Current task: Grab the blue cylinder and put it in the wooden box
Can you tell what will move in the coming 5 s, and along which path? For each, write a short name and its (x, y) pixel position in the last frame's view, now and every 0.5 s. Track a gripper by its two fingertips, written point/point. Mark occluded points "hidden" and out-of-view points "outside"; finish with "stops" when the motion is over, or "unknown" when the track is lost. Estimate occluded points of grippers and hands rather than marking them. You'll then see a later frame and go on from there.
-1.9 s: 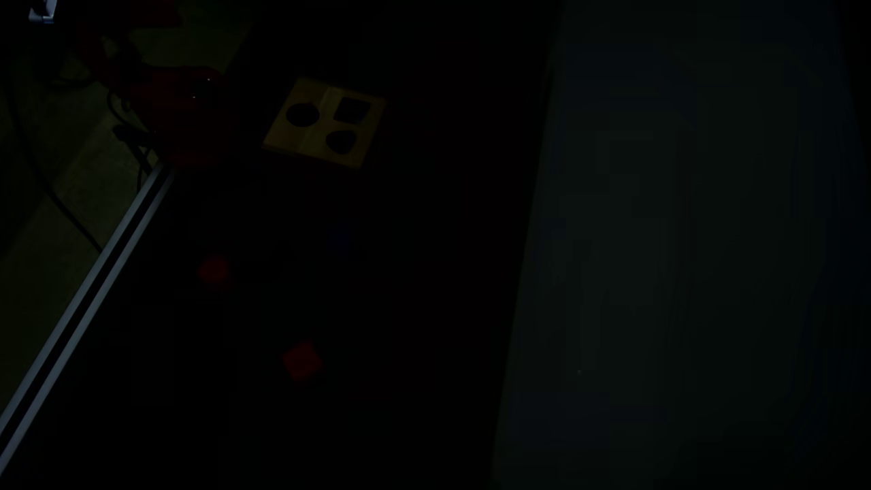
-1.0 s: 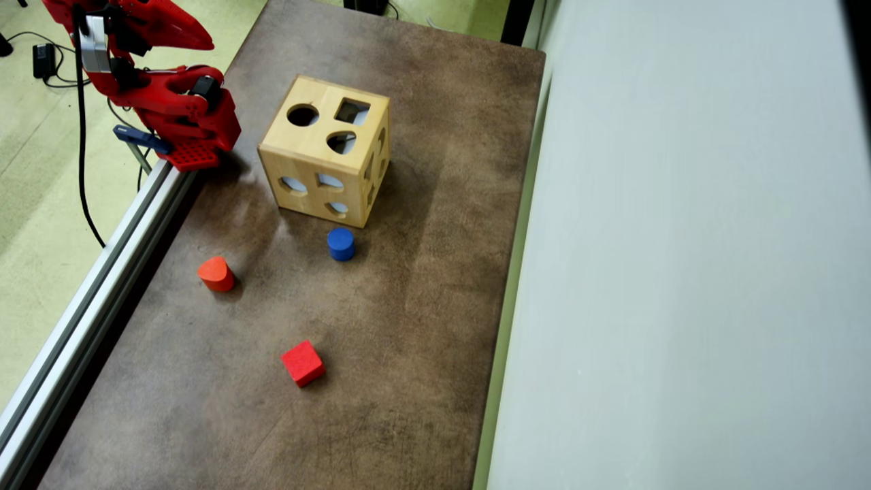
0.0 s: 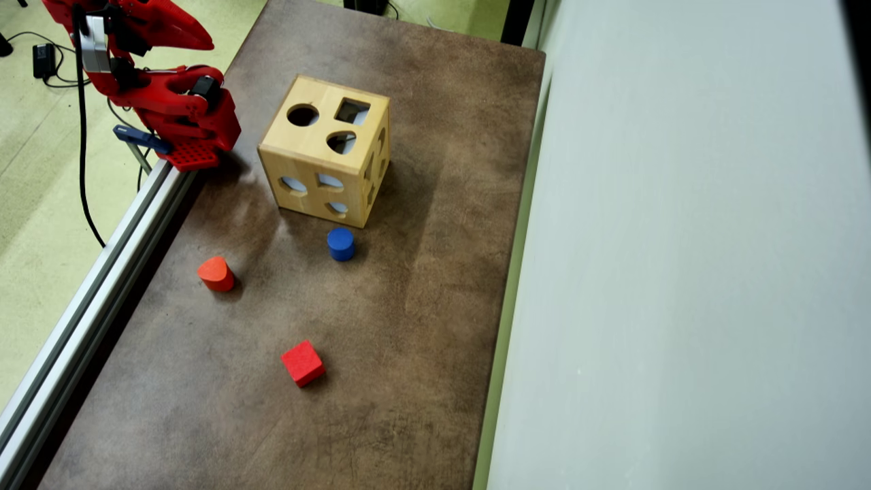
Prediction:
gripper: (220, 51)/(220, 51) (232, 59)/(232, 59) (241, 77)/(241, 77) (252, 122)/(252, 123) (266, 182)/(267, 182) (282, 217)/(283, 217) (310, 199)/(311, 199) (325, 215)/(325, 215) (327, 240)/(327, 241) stops

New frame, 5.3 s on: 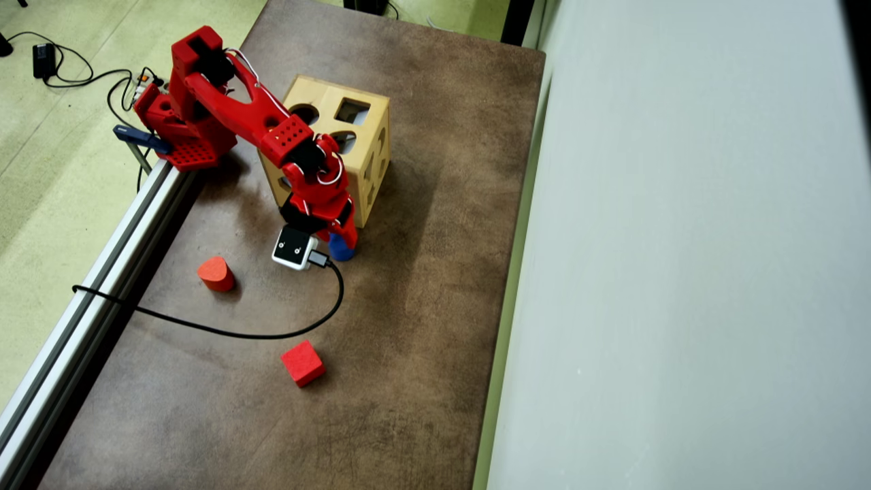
blue cylinder: (342, 245) (342, 245) (342, 245) (342, 245) (342, 245) (342, 245) (341, 246) (339, 246) (339, 226) (313, 176) (328, 117)
gripper: (328, 240)/(342, 246) (321, 227)/(340, 236) (327, 234)/(346, 244) (327, 234)/(349, 246) (318, 230)/(344, 247) (324, 236)/(350, 252) (322, 239)/(342, 252) (327, 241)/(341, 250) (330, 223)/(345, 232) (307, 176)/(322, 183) (318, 120)/(337, 123)

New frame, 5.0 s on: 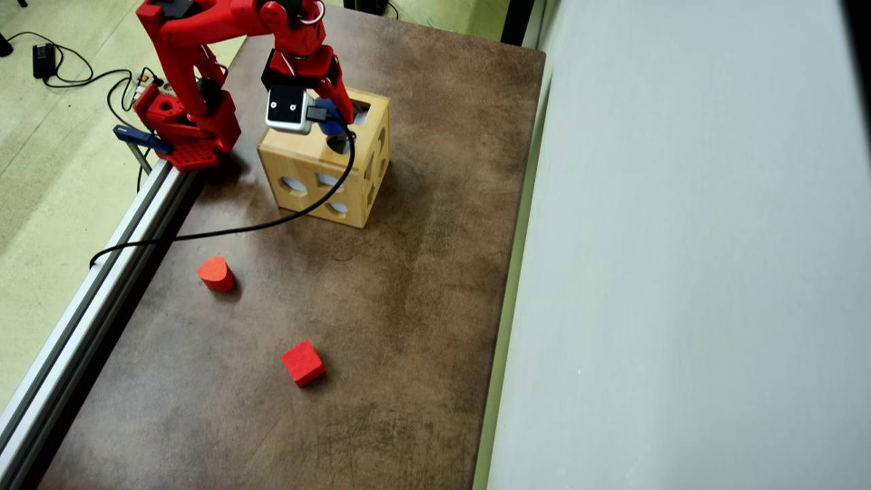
blue cylinder: (328, 117) (316, 108) (305, 99) (301, 101) (301, 103) (301, 103) hidden hidden hidden hidden hidden
gripper: (318, 120)/(337, 123) (303, 106)/(323, 107) (291, 104)/(310, 105) (287, 105)/(306, 106) (285, 107)/(304, 108) (285, 107)/(311, 108) (284, 101)/(310, 100) (242, 52)/(253, 32) (223, 46)/(226, 22) (220, 48)/(221, 48) (219, 51)/(219, 51)

